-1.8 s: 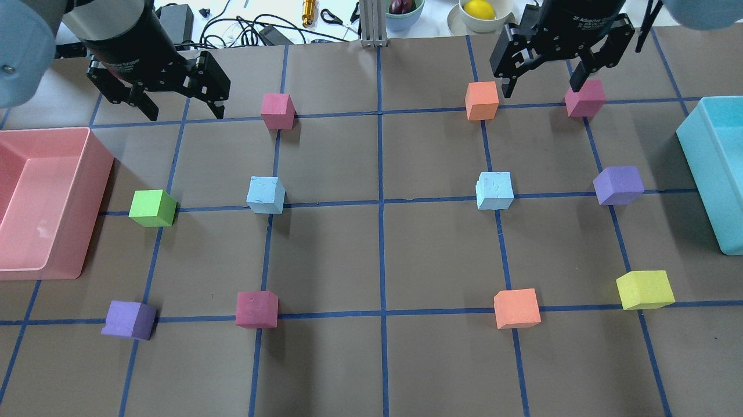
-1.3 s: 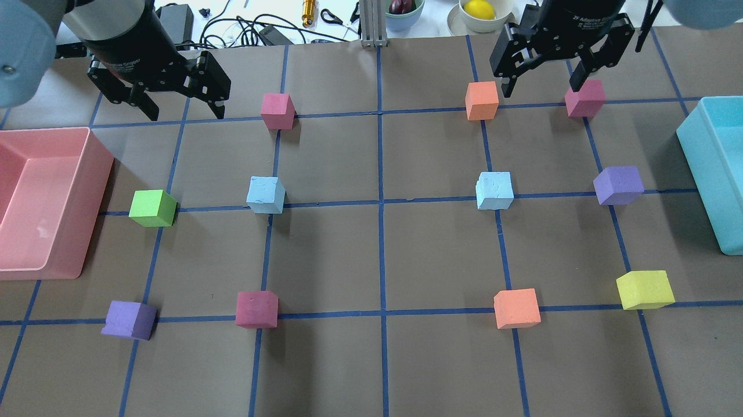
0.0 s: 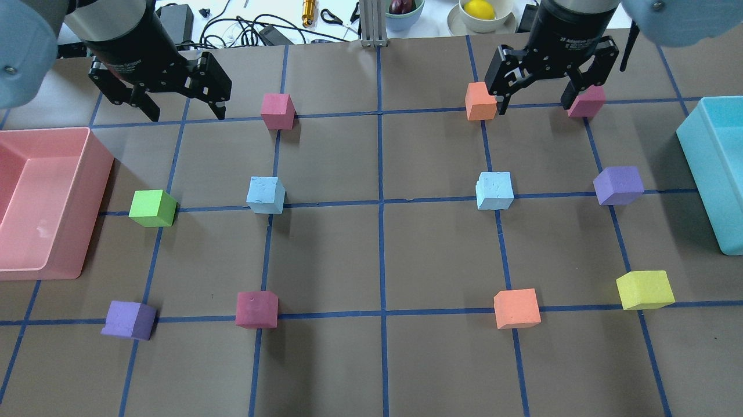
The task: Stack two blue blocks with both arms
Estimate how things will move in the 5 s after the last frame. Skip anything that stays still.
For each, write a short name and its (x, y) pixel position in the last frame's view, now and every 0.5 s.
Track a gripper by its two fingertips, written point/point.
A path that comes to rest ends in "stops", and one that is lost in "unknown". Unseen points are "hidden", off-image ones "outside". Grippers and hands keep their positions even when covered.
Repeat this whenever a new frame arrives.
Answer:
light blue block: (495, 190) (495, 190) (491, 189) (486, 188) (420, 160) (385, 145) stops
robot's left gripper: (161, 117)/(221, 115) (161, 117)/(221, 115) (161, 118)/(221, 115) (162, 118)/(222, 115) (161, 119)/(221, 116) (162, 120)/(222, 117) (162, 120)/(222, 117) (162, 121)/(221, 119) (193, 130)/(244, 128) (224, 163)/(267, 161) (241, 189)/(280, 187)
robot's right gripper: (503, 109)/(562, 104) (489, 151)/(536, 147) (481, 189)/(521, 187) (475, 191)/(498, 190) (410, 160)/(432, 160) (368, 143)/(389, 143) (370, 140)/(395, 139) (368, 113)/(411, 113) (420, 111)/(475, 109) (494, 149)/(559, 147) (494, 160)/(557, 159)

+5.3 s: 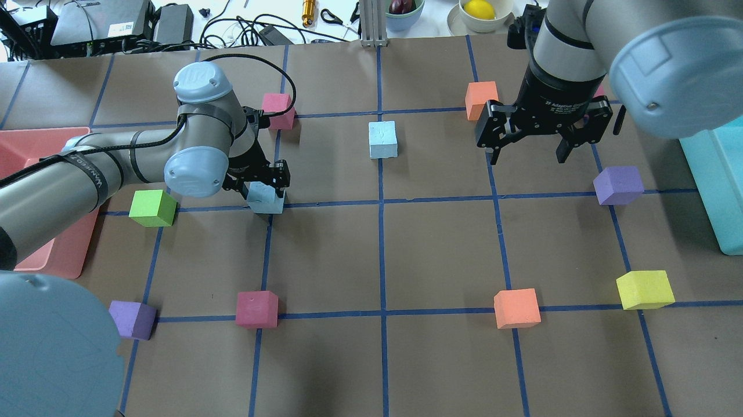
light blue block: (266, 195) (283, 173) (322, 117) (375, 104) (379, 110) (380, 117) stops
robot's left gripper: (249, 196)/(281, 194) (271, 177)/(294, 175) (311, 118)/(335, 114) (363, 103)/(387, 98) (367, 115)/(390, 112) (367, 122)/(390, 119) (368, 124)/(392, 121) (352, 108)/(394, 103) (277, 75)/(324, 73) (203, 83)/(261, 82) (167, 117)/(227, 114)

